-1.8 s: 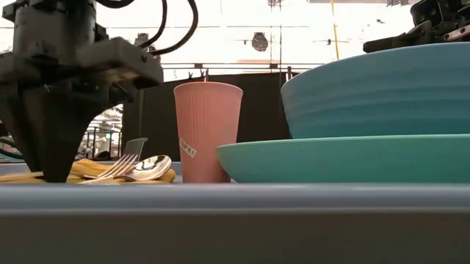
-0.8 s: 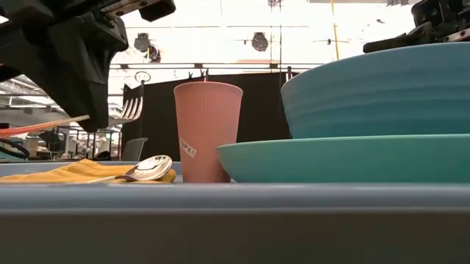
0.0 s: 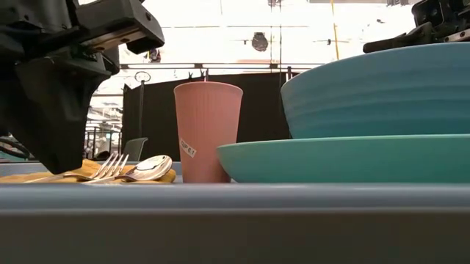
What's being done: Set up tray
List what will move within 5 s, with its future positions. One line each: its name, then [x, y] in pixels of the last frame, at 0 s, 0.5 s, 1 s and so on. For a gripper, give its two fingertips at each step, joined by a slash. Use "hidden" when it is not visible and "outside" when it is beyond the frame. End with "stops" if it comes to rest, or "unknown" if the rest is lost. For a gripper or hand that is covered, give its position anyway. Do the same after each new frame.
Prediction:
knife with yellow handle: hidden hidden hidden hidden hidden hidden hidden hidden [92, 85] [62, 101] [31, 118]
robot's left gripper: [61, 174]/[72, 171] [60, 51]/[67, 49] [9, 123]/[10, 124] [56, 135]/[78, 130] [42, 153]/[65, 160] [17, 186]/[36, 191] [28, 187]/[31, 188] [83, 146]/[87, 145] [105, 95]/[112, 90] [55, 105]/[68, 100] outside/[14, 125]
robot's right gripper: [368, 53]/[368, 53] [368, 53]/[368, 53] [368, 52]/[368, 52] [367, 40]/[367, 40] [366, 43]/[366, 43] [365, 44]/[365, 44] [365, 43]/[365, 43] [366, 45]/[366, 45] [367, 65]/[367, 65] [376, 63]/[376, 63] [375, 61]/[375, 61]

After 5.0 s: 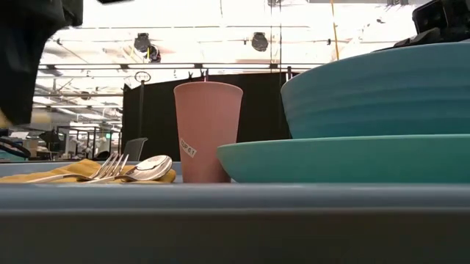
metal fork with pink handle: [75, 175] [75, 175] [75, 175] [78, 174] [93, 174] stops
knife with yellow handle: [31, 118] [22, 146] [21, 153] [25, 176] [33, 175] stops
robot's left gripper: outside/[14, 125] outside outside outside outside/[18, 121] outside outside [123, 42]/[123, 42] [106, 64]/[106, 64] [105, 64]/[105, 64] [103, 58]/[103, 58]
robot's right gripper: [375, 61]/[375, 61] [375, 60]/[375, 60] [375, 60]/[375, 60] [375, 60]/[375, 60] [375, 58]/[375, 58] [377, 37]/[377, 37] [359, 46]/[359, 46] [371, 34]/[371, 34] [381, 34]/[381, 34] [391, 28]/[391, 28] [382, 51]/[382, 51]

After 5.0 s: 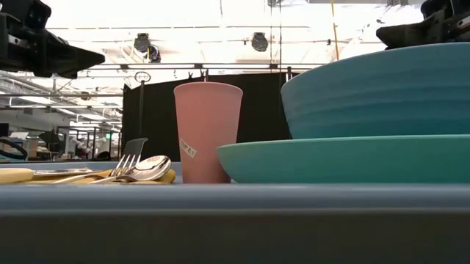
robot's left gripper: [103, 58]/[103, 58] [109, 75]/[109, 75] [109, 83]/[109, 83] [106, 55]/[106, 55] [110, 64]/[110, 64] [112, 65]/[111, 65] [114, 60]/[111, 58] stops
robot's right gripper: [382, 51]/[382, 51] [382, 68]/[382, 68] [382, 67]/[382, 67] [379, 66]/[379, 66] [378, 74]/[378, 74] [372, 85]/[372, 85] stops

